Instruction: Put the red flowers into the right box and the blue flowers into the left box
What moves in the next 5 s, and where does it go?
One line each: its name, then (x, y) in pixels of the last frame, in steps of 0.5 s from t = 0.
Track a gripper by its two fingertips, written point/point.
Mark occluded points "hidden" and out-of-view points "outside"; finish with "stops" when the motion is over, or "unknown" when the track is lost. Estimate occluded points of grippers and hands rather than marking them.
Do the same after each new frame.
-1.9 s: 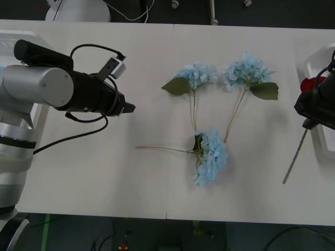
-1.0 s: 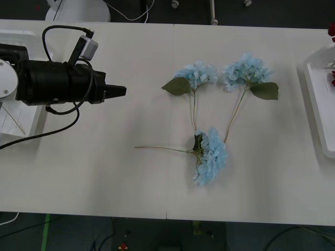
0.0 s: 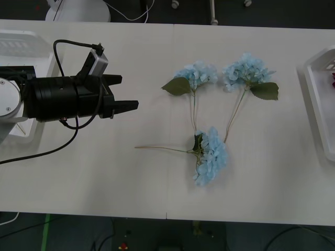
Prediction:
blue hydrangea: (248, 86) (248, 86) (248, 86) (248, 86) (248, 86) (248, 86) (244, 86) (236, 86) (219, 70) (197, 43) (147, 33)
robot's left gripper: (136, 103)/(122, 80) (118, 96)/(106, 73) (118, 97)/(105, 73) (118, 97)/(105, 73) (118, 97)/(105, 73) (118, 97)/(105, 73) (118, 97)/(105, 73) (118, 99)/(105, 76) (118, 99)/(106, 76) (118, 98)/(105, 75) (132, 108)/(117, 92)
robot's right gripper: outside outside (303, 85)/(334, 82) (245, 94)/(271, 98) (224, 99)/(249, 103) (215, 101)/(240, 105) (218, 105)/(241, 108) (231, 107)/(233, 107) (228, 106)/(228, 106) (207, 74)/(207, 74) (161, 66)/(161, 66)

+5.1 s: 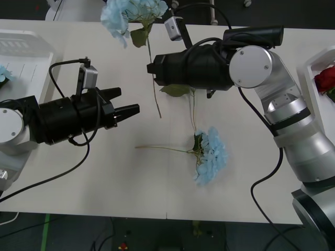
blue hydrangea: (136, 31) (119, 30) (108, 30) (85, 29) (53, 26) hidden hidden hidden hidden (5, 68) (5, 69)
robot's left gripper: (137, 107)/(121, 92) (159, 112)/(142, 98) (152, 99)/(150, 97) (143, 94)/(143, 94) (72, 84)/(72, 84) outside outside outside (0, 48)/outside (46, 74)/(30, 59) (74, 111)/(63, 88)
robot's right gripper: (149, 67)/(149, 67) (122, 67)/(122, 67) (122, 68)/(122, 68) (119, 69)/(124, 68) (112, 72)/(136, 66) (144, 83)/(167, 91) (156, 82)/(166, 116) (164, 105)/(170, 137) (177, 134)/(180, 165) (187, 140)/(190, 169) (187, 149)/(190, 169)

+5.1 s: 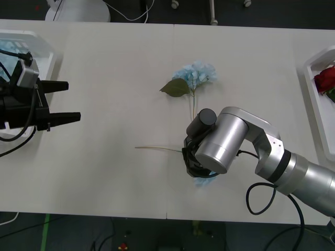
blue hydrangea: (200, 155) (203, 160) (197, 124) (188, 77) (156, 55) (136, 49) (131, 48) (131, 48) (121, 46) (72, 38) (22, 30)
robot's left gripper: (78, 114)/(67, 87) (91, 114)/(80, 87) (96, 117)/(85, 90) (100, 119)/(89, 93) (103, 117)/(92, 91) (117, 126)/(107, 102) (131, 120)/(120, 104) (142, 113)/(137, 108) (139, 108)/(139, 108) (117, 94)/(117, 94) (43, 77)/(43, 77)
robot's right gripper: (188, 151)/(190, 167) (190, 158)/(190, 159) (195, 130)/(195, 130) (187, 84)/(187, 84) (156, 64)/(156, 64) (132, 57)/(132, 57) (130, 60)/(130, 60) (129, 60)/(130, 60) (129, 60)/(130, 60) (123, 58)/(142, 61) (165, 80)/(189, 83)

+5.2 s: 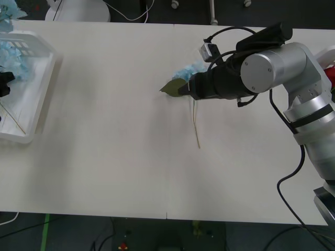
blue hydrangea: (191, 90) (191, 90) (191, 90) (191, 90) (191, 90) (175, 81) (153, 54) (128, 37) (110, 37) (107, 38) (105, 36)
robot's left gripper: (14, 75)/(14, 75) outside outside outside (25, 69)/(14, 75) (85, 94)/(74, 88) (104, 100)/(94, 93) (111, 97)/(102, 91) (133, 104)/(122, 96) (151, 108)/(143, 102) (148, 103)/(148, 103)
robot's right gripper: (179, 91)/(204, 90) (186, 102)/(212, 99) (177, 107)/(202, 104) (178, 110)/(197, 107) (182, 112)/(195, 109) (185, 111)/(185, 111) (160, 75)/(160, 74) (138, 59)/(138, 59) (118, 69)/(118, 69) (114, 71)/(115, 71) (114, 71)/(114, 71)

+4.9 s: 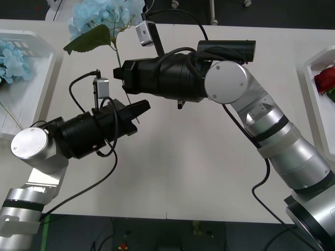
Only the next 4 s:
blue hydrangea: (106, 37) (99, 32) (18, 26) hidden hidden hidden hidden hidden hidden
robot's left gripper: (148, 103)/(148, 103) (142, 100)/(142, 100) (62, 87)/(62, 87) (4, 85)/(3, 85) outside outside (23, 60)/(11, 66) (115, 87)/(104, 77) (137, 112)/(126, 96)
robot's right gripper: (114, 71)/(114, 71) (108, 70)/(122, 68) (146, 73)/(166, 66) (218, 84)/(228, 62) (243, 96)/(246, 65) (245, 100)/(246, 69) stops

